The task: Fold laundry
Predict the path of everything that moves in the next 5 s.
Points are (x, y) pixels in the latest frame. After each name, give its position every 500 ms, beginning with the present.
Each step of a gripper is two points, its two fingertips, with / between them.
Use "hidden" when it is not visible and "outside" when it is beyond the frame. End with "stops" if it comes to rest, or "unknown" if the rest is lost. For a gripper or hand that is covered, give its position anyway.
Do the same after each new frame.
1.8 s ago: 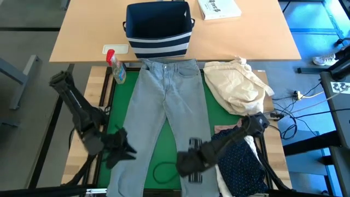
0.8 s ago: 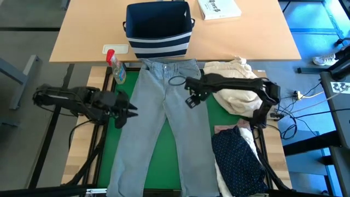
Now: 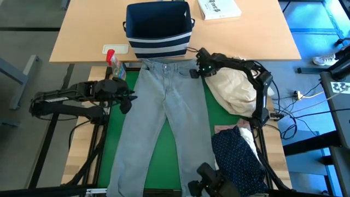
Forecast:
light blue jeans: (166, 129) (166, 129) (165, 130) (161, 131) (158, 131) (157, 131) (156, 131) (156, 131) (156, 131) (154, 130) (146, 129)
robot's left gripper: (135, 93)/(137, 97) (135, 91)/(137, 95) (135, 91)/(137, 95) (135, 91)/(137, 95) (135, 91)/(137, 96) (135, 91)/(137, 96) (137, 106)/(137, 111) (135, 119)/(135, 124) (134, 121)/(134, 126) (131, 128)/(131, 132) (130, 131)/(128, 136)
robot's right gripper: (193, 78)/(200, 77) (195, 82)/(197, 81) (185, 81)/(186, 81) (160, 81)/(160, 81) (138, 82)/(139, 82) (133, 91)/(136, 90) (158, 136)/(162, 130) (198, 179)/(202, 171) (203, 180)/(207, 173) (195, 188)/(196, 188) (145, 173)/(145, 173)

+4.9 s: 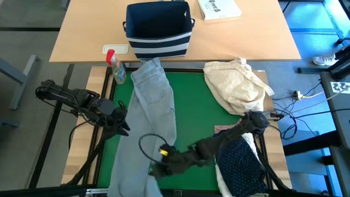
light blue jeans: (147, 129) (144, 128) (143, 128) (143, 128) (143, 128) (143, 128) (143, 128) (143, 128) (143, 128) (141, 129) (138, 130)
robot's left gripper: (130, 131)/(128, 136) (126, 132)/(124, 136) (121, 137)/(118, 142) (120, 157)/(119, 163) (118, 166)/(118, 172) (130, 148)/(132, 153) (129, 142)/(132, 147) (131, 142)/(134, 147) (134, 143)/(134, 144) (118, 166)/(117, 166) (107, 171)/(106, 172)
robot's right gripper: (151, 176)/(151, 176) (132, 178)/(132, 178) (130, 170)/(130, 170) (126, 158)/(126, 158) (127, 155)/(127, 155) (128, 141)/(128, 141) (127, 143)/(128, 143) (126, 147)/(126, 147) (125, 148)/(125, 147) (127, 168)/(128, 165) (141, 182)/(143, 175)

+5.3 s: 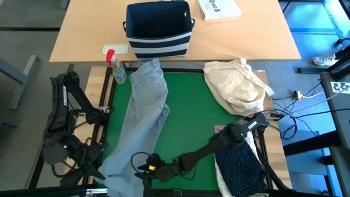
light blue jeans: (137, 130) (137, 130) (137, 135) (137, 138) (139, 138) (140, 138) stops
robot's left gripper: (106, 178)/(105, 179) (106, 179)/(106, 179) (107, 178)/(106, 179) (106, 187)/(105, 188) outside outside outside outside (120, 194)/outside outside (147, 195)/outside
robot's right gripper: (135, 174)/(138, 168) (126, 165)/(128, 159) (133, 191)/(129, 184) (133, 195)/(131, 190) outside outside outside outside/(152, 194) (168, 179)/(169, 171) (164, 170)/(164, 162) (164, 170)/(164, 162)

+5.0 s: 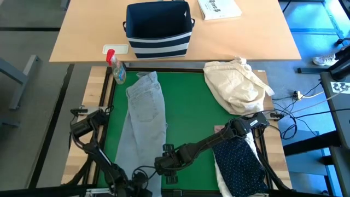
light blue jeans: (142, 138) (141, 138) (142, 138) (142, 138) (140, 139) (138, 141) (137, 142) (137, 142) (136, 142) (137, 145) (137, 145)
robot's left gripper: (147, 195)/outside (144, 195)/(146, 196) (148, 190)/(151, 192) (151, 191)/(152, 192) (129, 195)/(129, 195) (100, 190)/(99, 191) (102, 193)/(102, 193) (105, 181)/(105, 182) (104, 182)/(104, 183) (99, 190)/(99, 190) (103, 191)/(103, 191)
robot's right gripper: (164, 170)/(164, 162) (166, 171)/(165, 163) (164, 172)/(163, 164) (164, 172)/(163, 165) (165, 178)/(165, 170) (148, 191)/(150, 183) (141, 194)/(143, 186) (135, 170)/(138, 162) (126, 181)/(128, 172) outside outside/(138, 193)

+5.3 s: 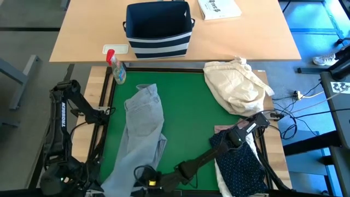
robot's left gripper: (104, 191)/(103, 191) (104, 190)/(103, 191) (103, 190)/(103, 191) (104, 190)/(103, 190) (105, 189)/(105, 189) (107, 188)/(107, 188) (109, 185)/(109, 185) (117, 178)/(117, 179) (120, 173)/(120, 174) stops
robot's right gripper: (129, 194)/(129, 186) (128, 196)/(128, 191) outside outside (159, 189)/(159, 179) (152, 185)/(153, 177) (141, 194)/(141, 184) (138, 182)/(139, 172) (139, 179)/(140, 170) (138, 167)/(140, 160) (136, 171)/(136, 169)

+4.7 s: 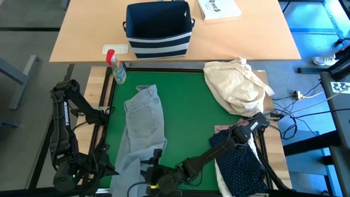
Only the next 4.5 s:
robot's left gripper: (120, 173)/(120, 173) (118, 175)/(118, 175) (108, 182)/(108, 183) (105, 187)/(103, 191) (119, 170)/(117, 178) (130, 124)/(135, 130) (132, 108)/(136, 114) (133, 106)/(136, 111) (136, 106)/(138, 109) (136, 90)/(136, 90)
robot's right gripper: (136, 167)/(138, 160) (139, 184)/(139, 183) outside outside/(159, 196) (166, 191)/(165, 184) (184, 154)/(183, 149) (186, 137)/(186, 133) (184, 134)/(183, 131) stops

